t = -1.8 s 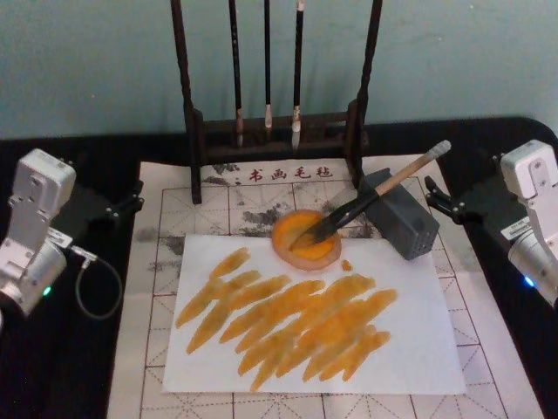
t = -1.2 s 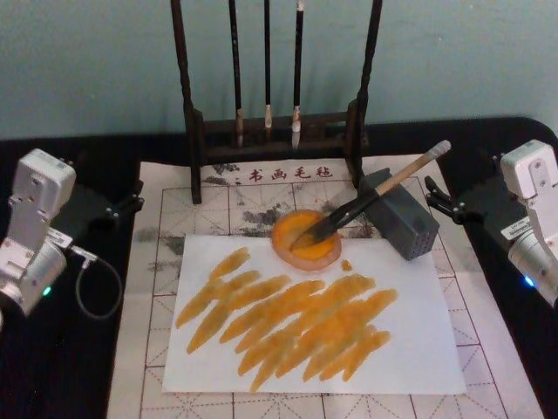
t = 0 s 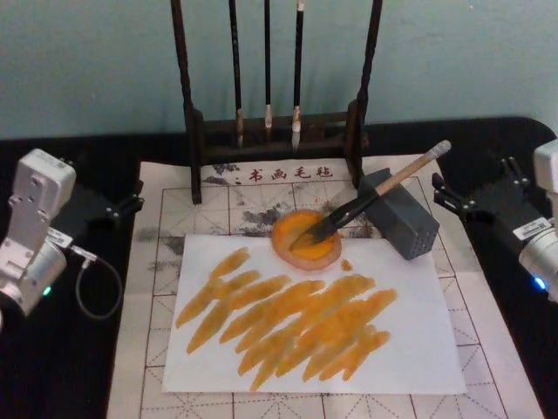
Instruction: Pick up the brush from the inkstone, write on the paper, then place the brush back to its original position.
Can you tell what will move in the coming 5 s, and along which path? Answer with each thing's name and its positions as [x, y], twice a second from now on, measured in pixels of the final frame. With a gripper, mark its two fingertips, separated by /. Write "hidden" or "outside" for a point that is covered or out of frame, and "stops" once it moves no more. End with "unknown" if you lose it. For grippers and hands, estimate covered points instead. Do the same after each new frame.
robot's right gripper: [436, 175]/[487, 152] [432, 176]/[476, 165] [429, 164]/[464, 167] [429, 150]/[453, 166] [423, 143]/[438, 166] [413, 139]/[425, 164] [412, 139]/[423, 164] [412, 139]/[423, 164] [413, 142]/[422, 161] [416, 148]/[420, 156] [418, 150]/[420, 155]

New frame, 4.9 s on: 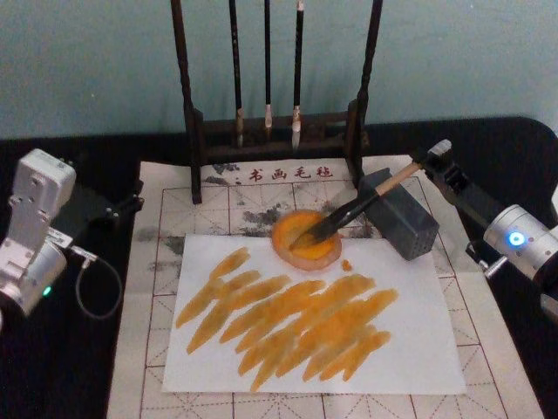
large calligraphy brush: [366, 198] [369, 192] [372, 186] [375, 180] [379, 179] [372, 182] [356, 185] [331, 185] [312, 189] [301, 196] [297, 200]
robot's right gripper: [418, 150]/[420, 155] [418, 150]/[420, 155] [425, 143]/[426, 149] [432, 130]/[433, 136] [437, 121]/[437, 126] [432, 129]/[433, 133] [409, 127]/[411, 131] [377, 125]/[379, 129] [352, 126]/[355, 130] [339, 132]/[342, 135] [331, 137]/[335, 139]

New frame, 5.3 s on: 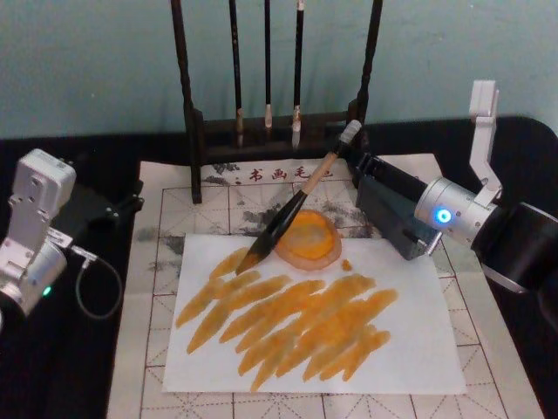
large calligraphy brush: [296, 201] [300, 196] [308, 188] [318, 176] [330, 167] [353, 164] [368, 166] [375, 171] [379, 175] [375, 181] [372, 188]
robot's right gripper: [331, 138]/[335, 140] [337, 132]/[342, 134] [345, 126]/[350, 128] [359, 113]/[363, 115] [375, 105]/[378, 109] [403, 104]/[407, 108] [420, 110]/[423, 114] [424, 116]/[427, 120] [430, 123]/[434, 127] [429, 129]/[432, 133] [424, 137]/[428, 141]

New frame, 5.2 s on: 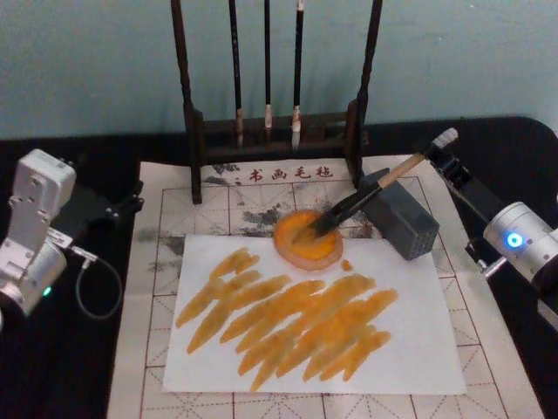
robot's right gripper: [422, 140]/[426, 144] [420, 145]/[424, 149] [420, 145]/[423, 150] [420, 145]/[424, 150] [417, 142]/[424, 152] [413, 136]/[428, 156] [412, 135]/[430, 158] [416, 137]/[435, 158] [425, 153]/[454, 162] [435, 173]/[471, 173] [441, 188]/[482, 181]

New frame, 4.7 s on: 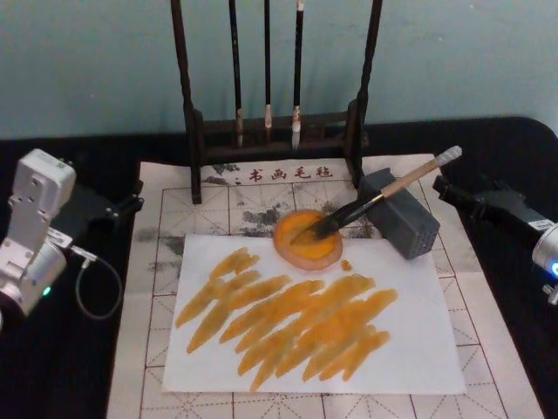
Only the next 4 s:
robot's right gripper: [439, 178]/[478, 175] [442, 190]/[483, 182] stops

